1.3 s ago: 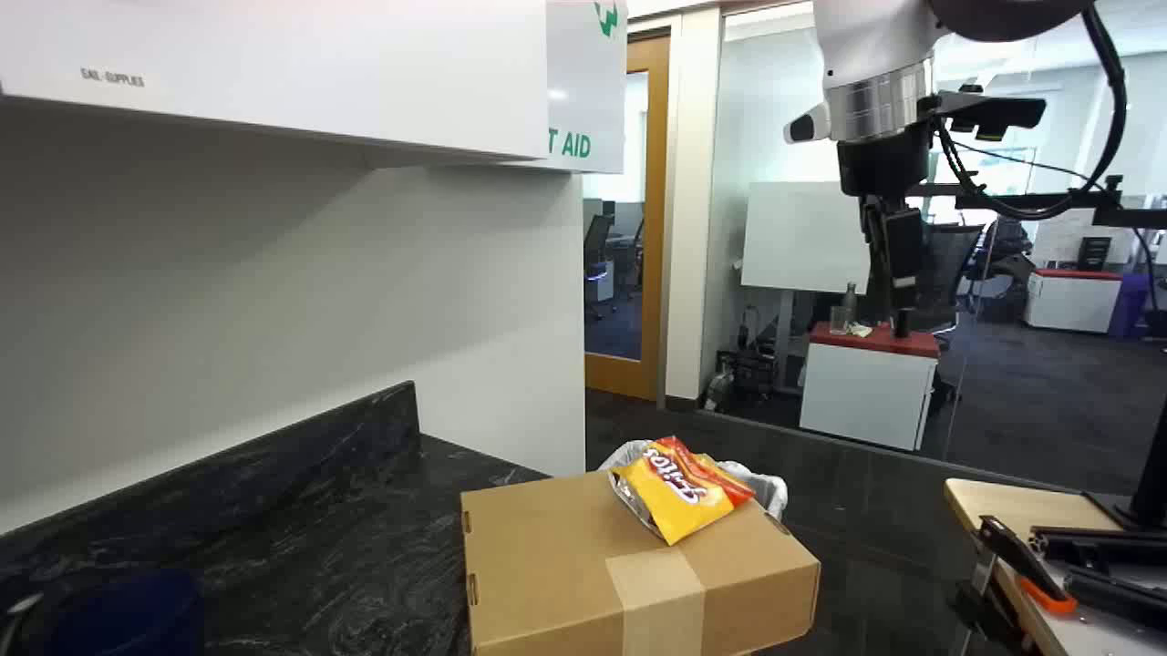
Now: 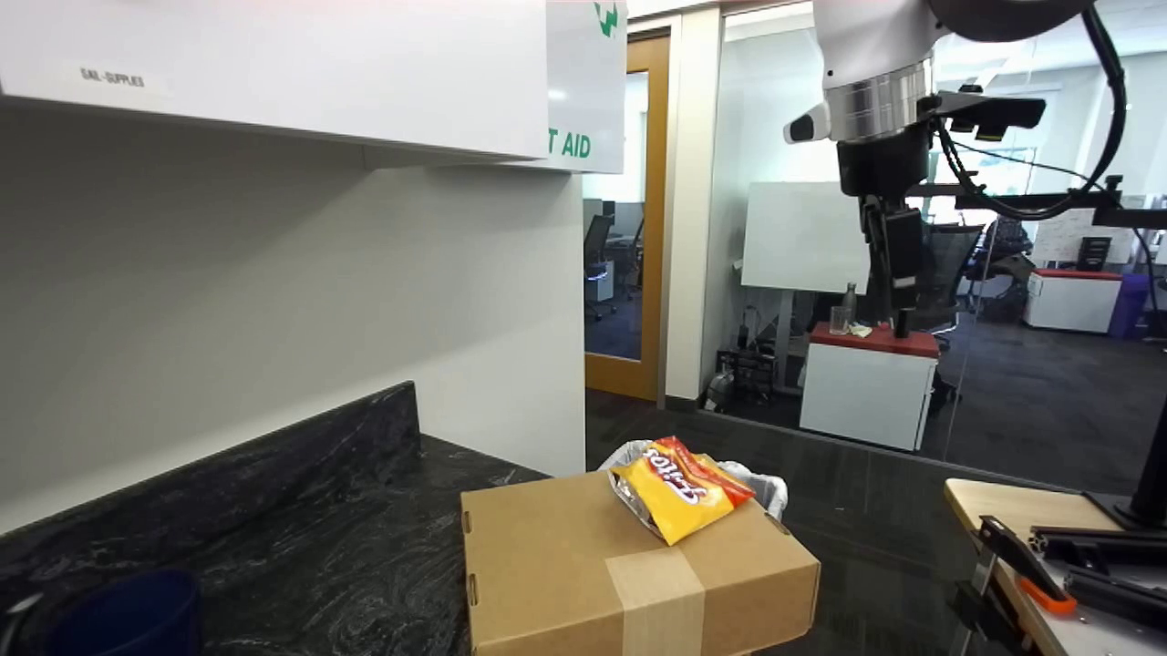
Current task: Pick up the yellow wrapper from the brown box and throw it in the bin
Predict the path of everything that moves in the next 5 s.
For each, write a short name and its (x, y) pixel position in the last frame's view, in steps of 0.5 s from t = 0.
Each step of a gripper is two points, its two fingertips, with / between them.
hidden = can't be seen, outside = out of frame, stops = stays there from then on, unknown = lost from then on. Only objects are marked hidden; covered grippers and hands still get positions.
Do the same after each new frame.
gripper: (883, 274)/(902, 305) (881, 277)/(901, 308) (861, 295)/(893, 321) (810, 315)/(845, 342) (767, 345)/(797, 378) (714, 421)/(739, 467) (655, 437)/(672, 487) (639, 430)/(657, 478) (655, 434)/(677, 478) (663, 442)/(684, 482) (669, 452)/(678, 470)

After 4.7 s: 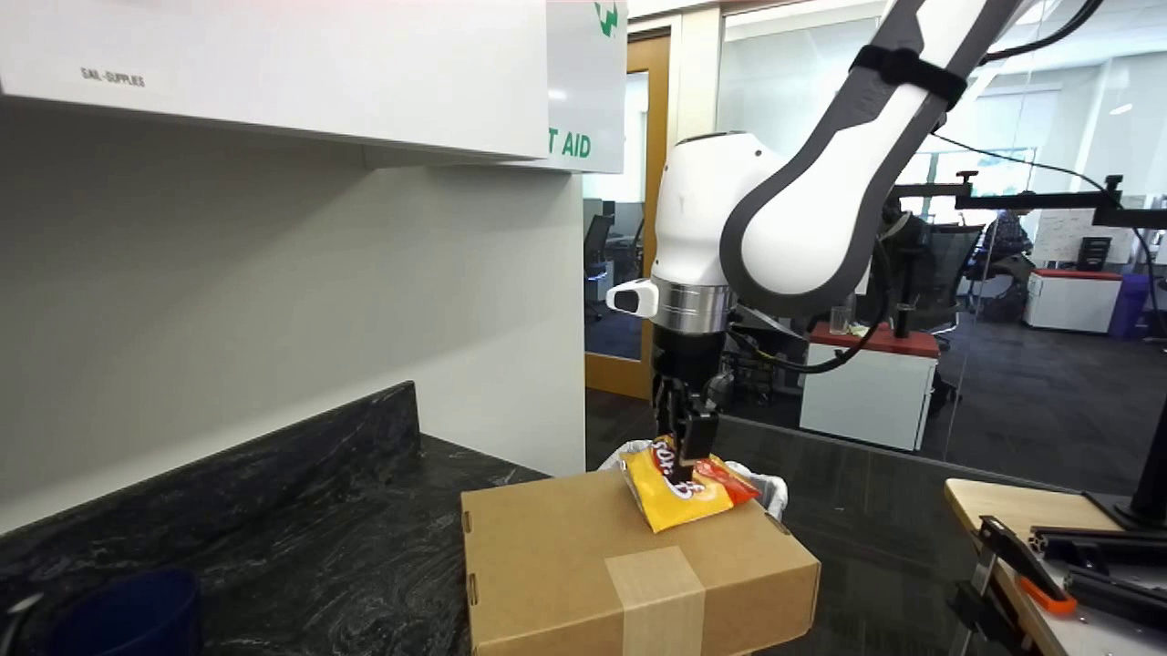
yellow Fritos chip wrapper: (684, 485) (684, 485) (694, 416) (705, 343) (722, 276) (739, 260) (716, 306) (695, 353) hidden hidden hidden
gripper: (666, 448)/(683, 478) (671, 456)/(675, 463) (697, 447)/(698, 448) (698, 336)/(699, 337) (725, 254)/(725, 254) (749, 237)/(749, 237) (710, 306)/(710, 306) (698, 314)/(698, 315) (696, 307)/(700, 315) (696, 299)/(703, 312) (708, 277)/(714, 289)

